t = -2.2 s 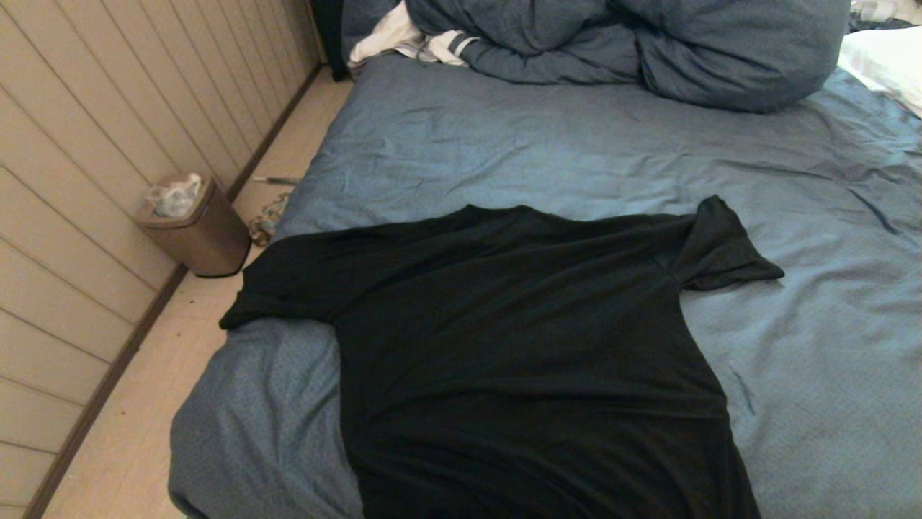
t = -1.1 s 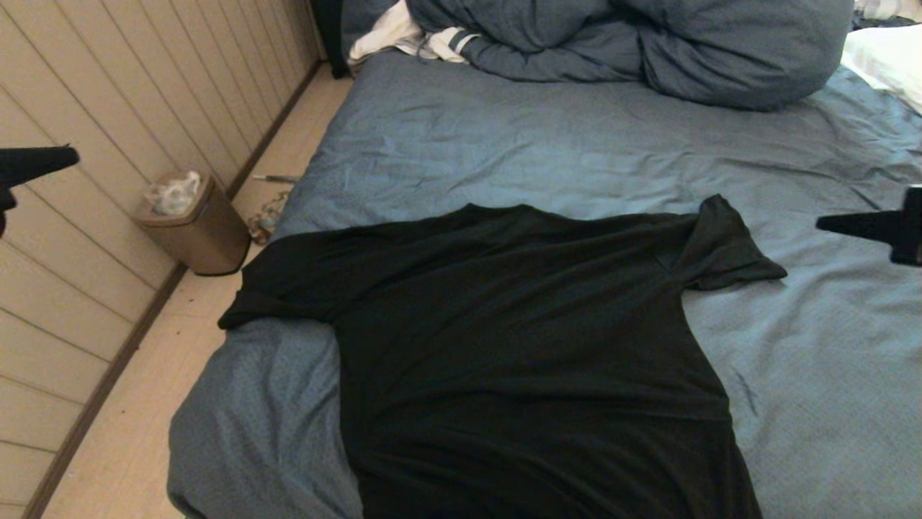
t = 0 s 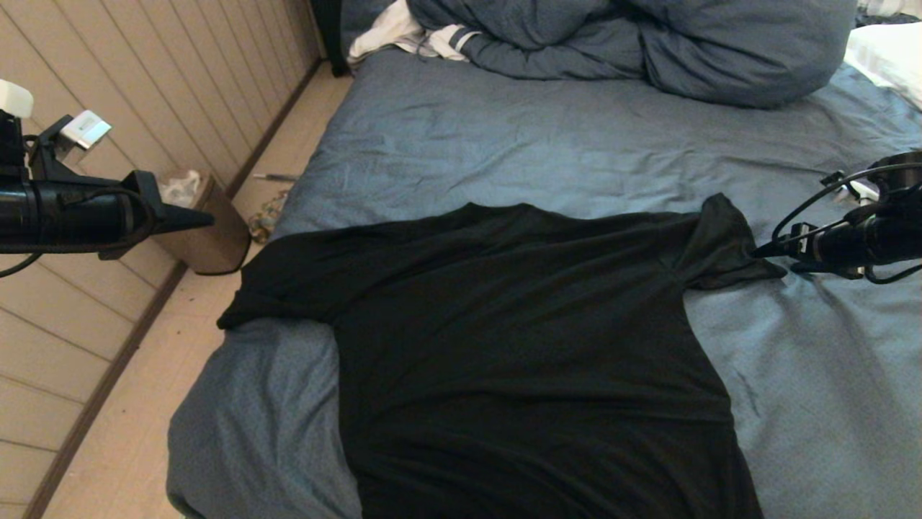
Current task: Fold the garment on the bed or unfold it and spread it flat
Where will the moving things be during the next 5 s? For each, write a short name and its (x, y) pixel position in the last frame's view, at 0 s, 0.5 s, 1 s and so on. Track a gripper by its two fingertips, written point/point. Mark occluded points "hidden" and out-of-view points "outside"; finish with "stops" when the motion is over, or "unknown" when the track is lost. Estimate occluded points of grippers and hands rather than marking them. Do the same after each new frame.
robot's left gripper: (210, 224)/(211, 224) (215, 234)/(216, 234) (218, 243)/(219, 243) (218, 244)/(219, 244) (219, 246)/(220, 246) (221, 249)/(221, 249) (221, 250)/(222, 250) (223, 258)/(224, 257) (224, 269)/(225, 269) (229, 278)/(230, 278) (231, 284)/(232, 283)
robot's right gripper: (747, 255)/(784, 268) (709, 247)/(751, 266) (706, 237)/(752, 258) (711, 230)/(759, 252) (712, 228)/(759, 252) (708, 239)/(733, 251) (728, 237)/(729, 238) (724, 199)/(725, 200) (631, 185)/(632, 185) (563, 212)/(565, 213) (557, 235)/(570, 235)

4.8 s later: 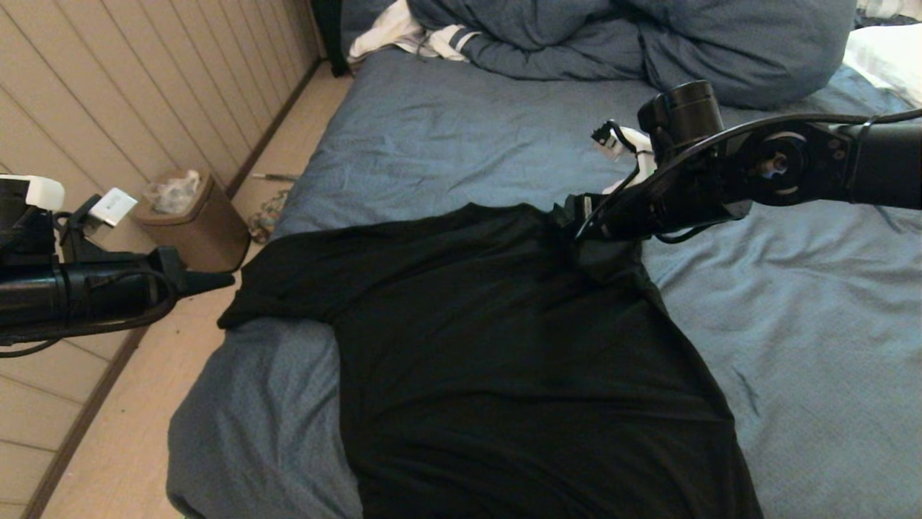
robot's left gripper: (231, 282)/(232, 282) (231, 283)/(232, 283) (231, 281)/(231, 281) (235, 283)/(236, 283) (236, 285)/(236, 284) (234, 285)/(235, 285) (201, 281)/(202, 281) (197, 314)/(221, 297) (220, 328)/(257, 301) (237, 321)/(260, 304) (237, 286)/(238, 285)
robot's right gripper: (562, 231)/(563, 231) (546, 232)/(578, 231) (567, 219)/(577, 220) (566, 228)/(568, 229) (548, 243)/(550, 243) (532, 231)/(534, 231) (557, 212)/(559, 212) (565, 210)/(567, 210) (565, 215)/(566, 215) stops

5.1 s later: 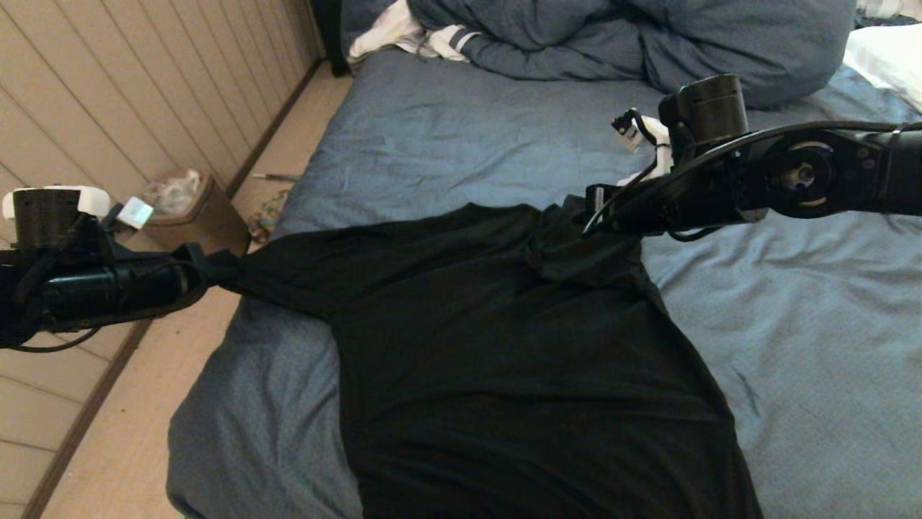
robot's left gripper: (238, 277)/(239, 276) (312, 258)/(313, 258) (390, 233)/(391, 233) (449, 274)/(451, 273) (434, 286)/(464, 285) (416, 257)/(470, 251) (401, 259)/(413, 257) (412, 260)/(413, 260) (452, 252)/(452, 252) (501, 250)/(502, 249) (435, 270)/(436, 270)
robot's right gripper: (572, 219)/(574, 219) (603, 214)/(604, 214) (626, 217)/(628, 217) (649, 228)/(650, 229) (653, 232)/(654, 232) (655, 230)/(656, 231) (659, 232)/(660, 233) (669, 235)/(670, 235) (674, 239)/(675, 239) (690, 230)/(691, 231) (703, 259)/(705, 260)

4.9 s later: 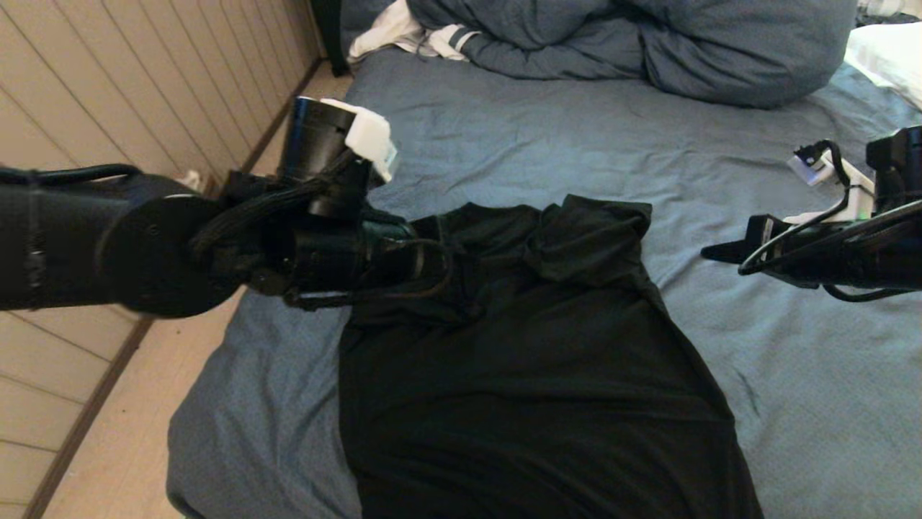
robot's left gripper: (450, 258)/(451, 258) (312, 373)/(313, 373) (242, 505)/(260, 508) (250, 501)/(302, 508) (284, 486)/(347, 490) (295, 488)/(361, 493) (326, 467)/(389, 470) (348, 459)/(410, 464) (368, 458)/(396, 461) (381, 447)/(382, 447) (382, 439)/(383, 439)
robot's right gripper: (699, 251)/(701, 252) (751, 363)/(753, 364) (757, 437)/(778, 436) (718, 432)/(760, 433) (692, 430)/(737, 435) (689, 411)/(737, 419) (697, 405)/(746, 413) (693, 407)/(742, 416) (693, 409)/(743, 418) (692, 411)/(742, 420) (682, 415)/(732, 425)

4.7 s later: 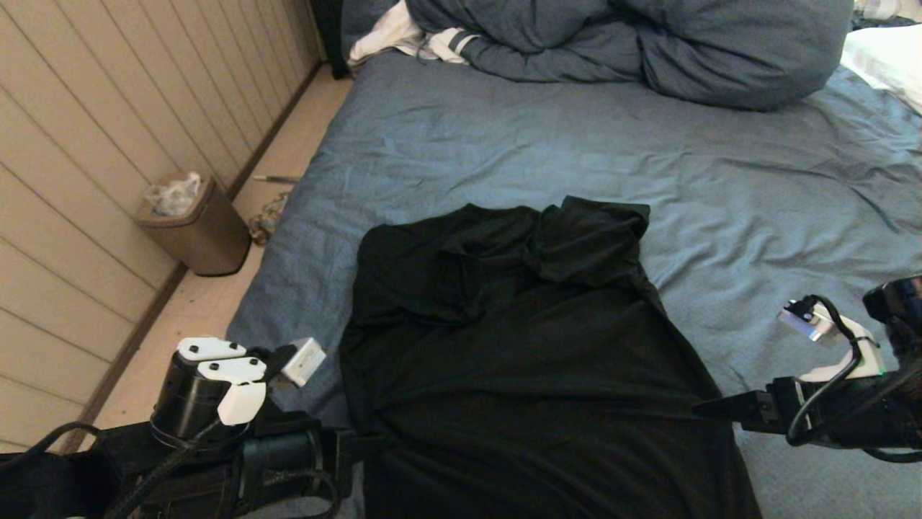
robot's left gripper: (382, 442)/(383, 442) (382, 438)/(383, 438) (381, 442)/(381, 442) (381, 440)/(381, 441) (376, 446)/(377, 446) (363, 468)/(363, 468) (346, 499)/(347, 499) (332, 503)/(333, 503) (345, 419)/(346, 419) (358, 322)/(359, 322) (363, 293)/(367, 292)
robot's right gripper: (690, 413)/(741, 423) (674, 416)/(723, 426) (645, 428)/(693, 435) (653, 436)/(676, 437) (681, 451)/(682, 451) (705, 465)/(706, 466) (711, 458)/(712, 458) (718, 433)/(720, 433) (702, 347)/(703, 348) (648, 289)/(649, 289) (618, 274)/(624, 277)

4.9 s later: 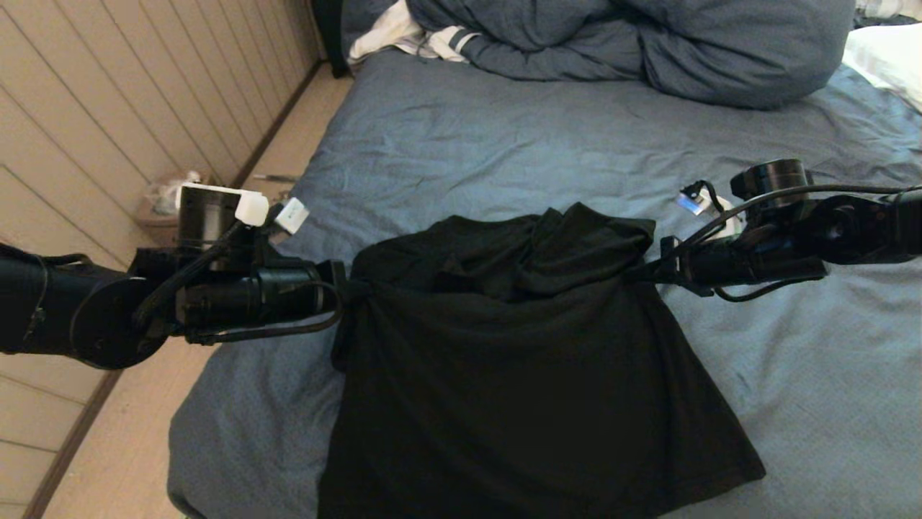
robot's left gripper: (366, 291)/(367, 291) (329, 301)/(360, 291) (273, 312)/(321, 297) (260, 412)/(264, 412) (275, 495)/(276, 496) (283, 506)/(298, 507) (279, 476)/(322, 479) (288, 437)/(339, 436) (289, 443)/(343, 442) stops
robot's right gripper: (622, 274)/(624, 276) (614, 270)/(638, 281) (631, 270)/(664, 286) (704, 349)/(706, 350) (715, 396)/(717, 396) (712, 384)/(713, 384) (683, 396)/(693, 398) (646, 404)/(677, 405) (641, 413)/(682, 414) (695, 405)/(742, 408) (674, 455)/(717, 446)

